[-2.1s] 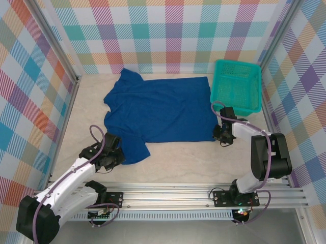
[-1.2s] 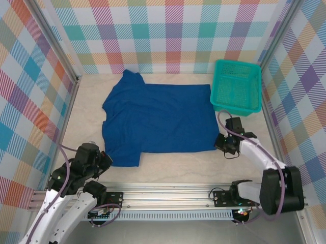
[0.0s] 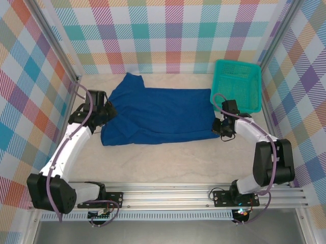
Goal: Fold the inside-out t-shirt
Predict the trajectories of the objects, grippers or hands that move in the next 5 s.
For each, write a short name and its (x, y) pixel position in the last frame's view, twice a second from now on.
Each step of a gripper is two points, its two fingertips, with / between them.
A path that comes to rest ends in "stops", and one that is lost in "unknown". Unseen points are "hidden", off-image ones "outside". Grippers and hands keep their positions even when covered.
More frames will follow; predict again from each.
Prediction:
robot's left gripper: (111, 112)/(111, 112) (116, 103)/(116, 103) (118, 99)/(118, 99) (118, 98)/(118, 98) (119, 98)/(119, 98) (114, 102)/(121, 97) (115, 128)/(122, 123) (110, 137)/(118, 133) (110, 146)/(117, 141) (117, 134)/(125, 128) (127, 134)/(133, 131)
robot's right gripper: (214, 130)/(216, 131) (214, 127)/(216, 128) (215, 123)/(217, 124) (215, 122)/(216, 123) (214, 119)/(216, 119) (201, 116)/(207, 118) (202, 129)/(208, 130) (208, 131)/(214, 131) (212, 133)/(218, 133) (209, 131)/(217, 132) (208, 130)/(215, 131)

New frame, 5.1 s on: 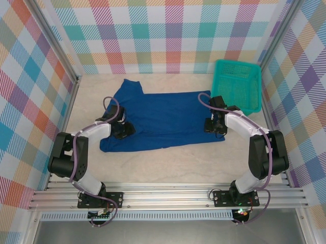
blue t-shirt: (157, 119) (157, 119) (157, 119) (157, 119) (156, 125) (156, 133) stops
teal plastic basket: (236, 87) (236, 87) (236, 87) (236, 87) (236, 87) (236, 87) (236, 87) (240, 86) (242, 85) stops
robot's left gripper: (128, 134)/(133, 131) (132, 126)/(132, 126) (140, 109)/(145, 107) (125, 126)/(134, 122) (114, 148)/(123, 143) (110, 148)/(119, 142) (116, 113)/(126, 107) (116, 113)/(127, 108) (115, 112)/(126, 106) stops
robot's right gripper: (208, 130)/(215, 131) (208, 129)/(215, 130) (207, 130)/(214, 130) (203, 131)/(211, 132) (207, 142)/(215, 143) (207, 150)/(216, 150) (200, 114)/(211, 113) (211, 114)/(222, 115) (198, 113)/(209, 113) (201, 102)/(212, 100) (205, 106)/(216, 104)

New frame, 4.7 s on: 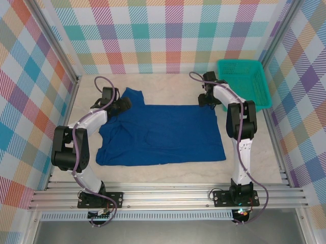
blue t-shirt: (156, 133) (156, 133) (159, 132) (159, 132) (159, 132) (159, 132) (162, 130) (163, 130) (164, 130) (165, 132) (166, 135)
robot's left gripper: (115, 108)/(126, 103) (116, 109)/(127, 104) (116, 109)/(127, 104) (117, 104)/(128, 100) (123, 92)/(133, 89) (130, 90)/(133, 89) (133, 89)/(133, 89) (131, 87)/(131, 87) (128, 87)/(128, 87) (125, 94)/(125, 94) (122, 101)/(122, 101)
robot's right gripper: (203, 104)/(214, 103) (205, 106)/(216, 105) (208, 105)/(214, 105) (207, 105)/(214, 105) (207, 105)/(214, 105) (208, 105)/(214, 105) (209, 102)/(211, 102) (210, 104)/(210, 103) (212, 103)/(213, 103) (213, 108)/(214, 108) (215, 105)/(215, 104)

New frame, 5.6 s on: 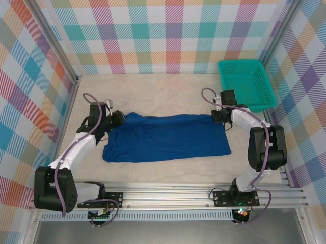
robot's left gripper: (122, 117)/(122, 117) (120, 124)/(120, 124) (122, 131)/(122, 131) (124, 137)/(124, 137) (124, 137)/(124, 137) (123, 139)/(123, 138) stops
robot's right gripper: (216, 117)/(217, 117) (217, 123)/(218, 123) (217, 125)/(219, 125) (211, 127)/(218, 126) (209, 128)/(213, 127) (212, 135)/(217, 135) (213, 130)/(220, 131) (218, 133)/(224, 134) (221, 134)/(222, 134) (226, 125)/(226, 126) (221, 126)/(225, 127)

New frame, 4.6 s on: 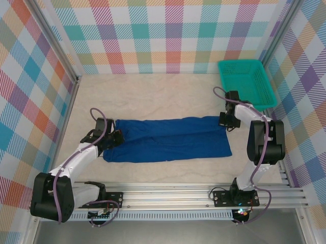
robot's left gripper: (121, 138)/(121, 138) (121, 138)/(121, 138) (118, 141)/(124, 139) (118, 129)/(128, 126) (131, 128)/(138, 127) (139, 132)/(139, 132) (146, 144)/(152, 144) (119, 149)/(126, 146) (124, 151)/(129, 149) (124, 149)/(124, 149) (119, 151)/(119, 151)
robot's right gripper: (226, 125)/(227, 125) (219, 125)/(223, 126) (207, 128)/(211, 128) (202, 126)/(207, 126) (201, 127)/(206, 127) (201, 127)/(206, 127) (201, 127)/(206, 127) (157, 137)/(162, 135) (145, 148)/(150, 147) (148, 147)/(149, 147) (150, 145)/(150, 145)

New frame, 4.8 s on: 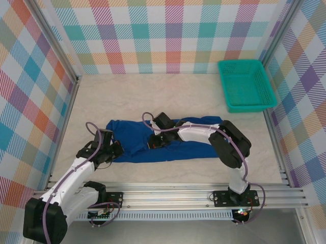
robot's left gripper: (120, 150)/(120, 150) (114, 153)/(117, 151) (117, 156)/(123, 152) (125, 157)/(129, 154) (123, 155)/(123, 155) (117, 157)/(120, 156) (123, 152)/(129, 148) (116, 149)/(122, 145) (103, 144)/(119, 136) (111, 141)/(127, 135) (106, 135)/(122, 130)
robot's right gripper: (150, 146)/(150, 146) (153, 148)/(155, 147) (149, 146)/(153, 145) (150, 150)/(154, 149) (152, 150)/(153, 149) (154, 151)/(157, 150) (142, 145)/(146, 144) (145, 150)/(148, 149) (151, 141)/(158, 137) (156, 144)/(163, 141) (155, 144)/(162, 141)

